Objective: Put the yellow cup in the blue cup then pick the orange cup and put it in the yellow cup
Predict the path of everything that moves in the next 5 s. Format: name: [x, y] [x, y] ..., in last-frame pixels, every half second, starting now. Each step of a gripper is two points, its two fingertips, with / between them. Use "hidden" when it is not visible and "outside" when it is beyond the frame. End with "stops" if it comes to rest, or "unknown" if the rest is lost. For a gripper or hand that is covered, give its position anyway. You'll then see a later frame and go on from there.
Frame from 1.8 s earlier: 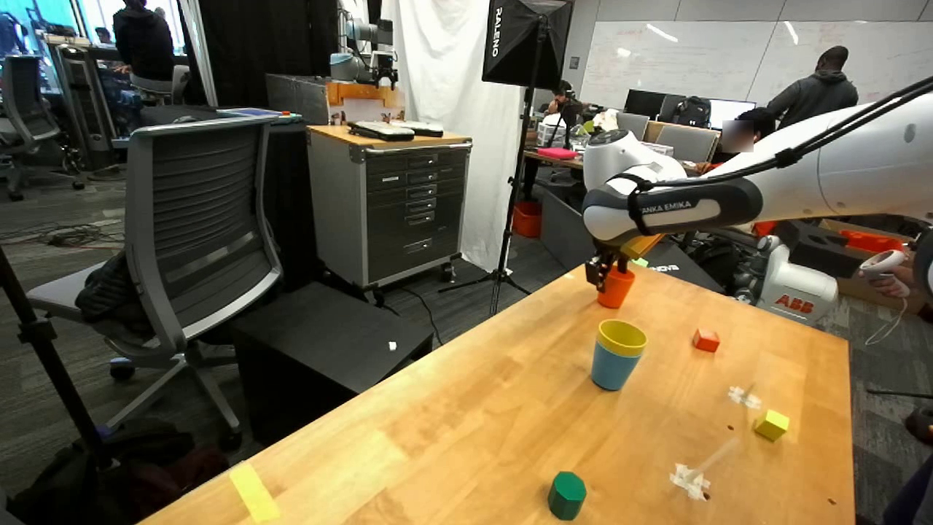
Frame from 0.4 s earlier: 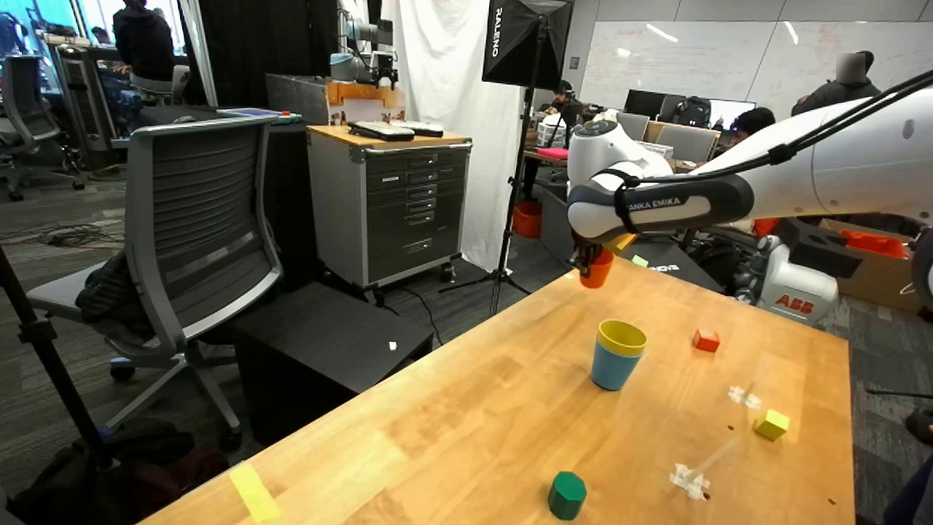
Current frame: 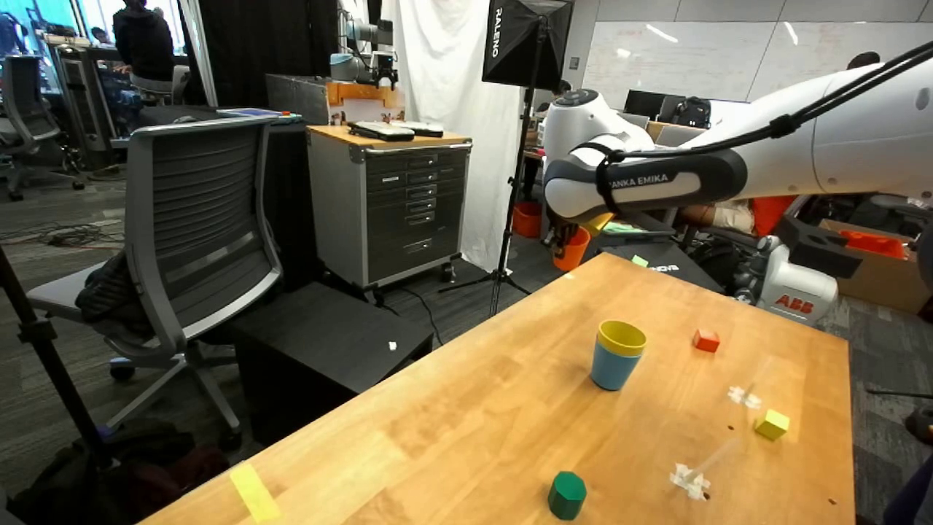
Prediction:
orange cup: [570, 248] [535, 236] [512, 238] [499, 240] [487, 243] [476, 246] [490, 255] [493, 268] [486, 279] [478, 285] [488, 306]
gripper: [563, 255]/[562, 256] [528, 244]/[526, 245] [505, 245]/[504, 247] [490, 249]/[489, 251] [474, 256]/[473, 258] [468, 253]/[467, 254] [480, 262]/[478, 263] [484, 271]/[482, 272] [473, 282]/[471, 284] [462, 288]/[461, 289] [482, 318]/[481, 319]

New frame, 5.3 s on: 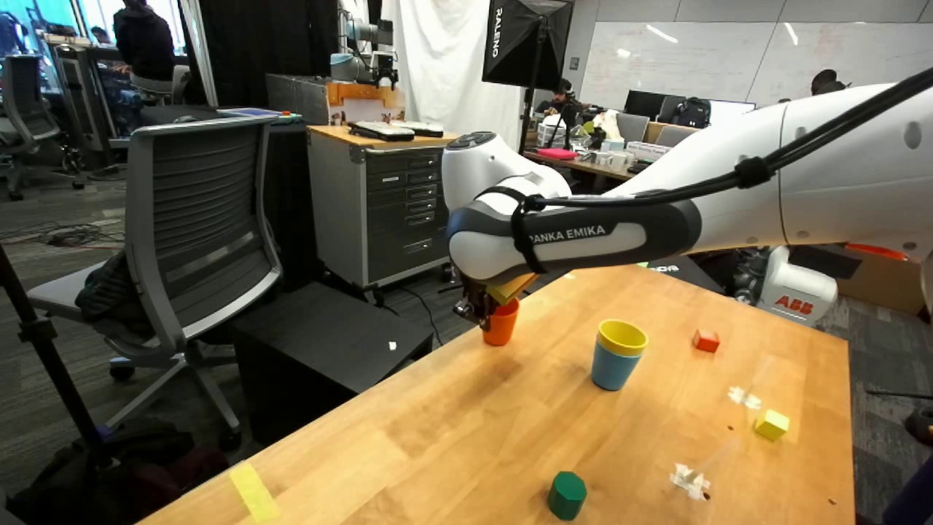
gripper: [490, 326]/[488, 328] [490, 326]/[488, 328] [494, 331]/[489, 336] [494, 332]/[489, 336] [494, 332]/[489, 336] [494, 332]/[489, 336] [504, 335]/[484, 355] [510, 338]/[488, 361] [497, 343]/[491, 349] [489, 347]/[488, 348] [485, 352]/[484, 354]

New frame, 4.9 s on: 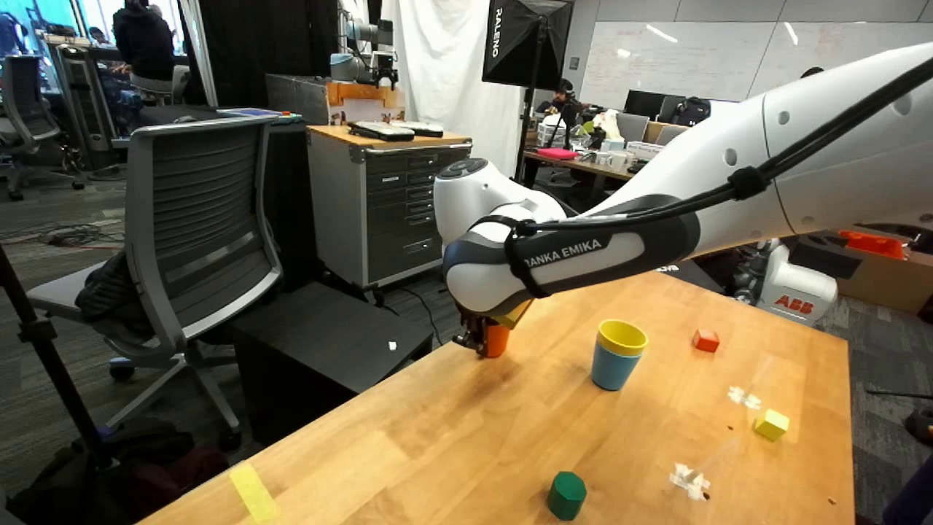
orange cup: [494, 332] [481, 338] [459, 335] [451, 316] [499, 277] [642, 288] [715, 320] [696, 325] [652, 321] [638, 324] [628, 327]
gripper: [486, 351]/[485, 352] [477, 357]/[476, 359] [444, 367]/[444, 370] [434, 351]/[433, 354] [475, 303]/[473, 306] [620, 311]/[619, 314] [712, 354]/[710, 356] [672, 353]/[670, 355] [627, 345]/[625, 347] [611, 331]/[609, 333] [602, 339]/[600, 340]

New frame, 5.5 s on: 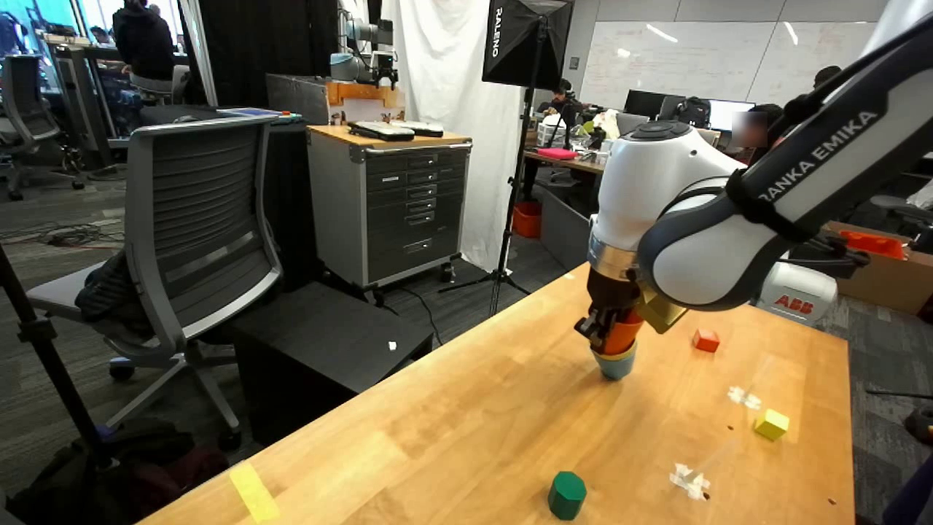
orange cup: [620, 330] [617, 328] [623, 330] [638, 338] [651, 346] [644, 346] [628, 342] [623, 339] [632, 337] [638, 334] [640, 332]
yellow cup: [615, 347] [614, 346] [618, 345] [630, 347] [641, 350] [637, 351] [625, 350] [618, 348] [626, 346] [633, 343] [635, 340]
gripper: [599, 348]/[598, 350] [596, 347]/[595, 348] [601, 348]/[599, 349] [624, 357]/[609, 369] [638, 361]/[607, 386] [629, 363]/[606, 382] [612, 359]/[606, 363] [605, 350]/[602, 353] [612, 347]/[609, 350] [632, 339]/[625, 343] [643, 329]/[617, 343]

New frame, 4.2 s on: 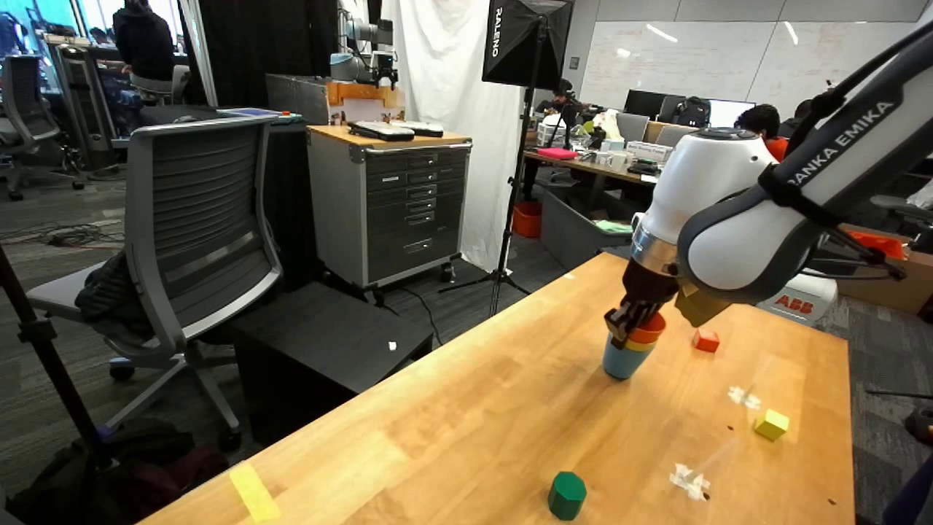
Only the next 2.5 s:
gripper: [621, 344]/[618, 346] [637, 335]/[622, 343] [646, 325]/[614, 342] [632, 315]/[600, 335] [617, 274]/[587, 301] [608, 266]/[579, 299]

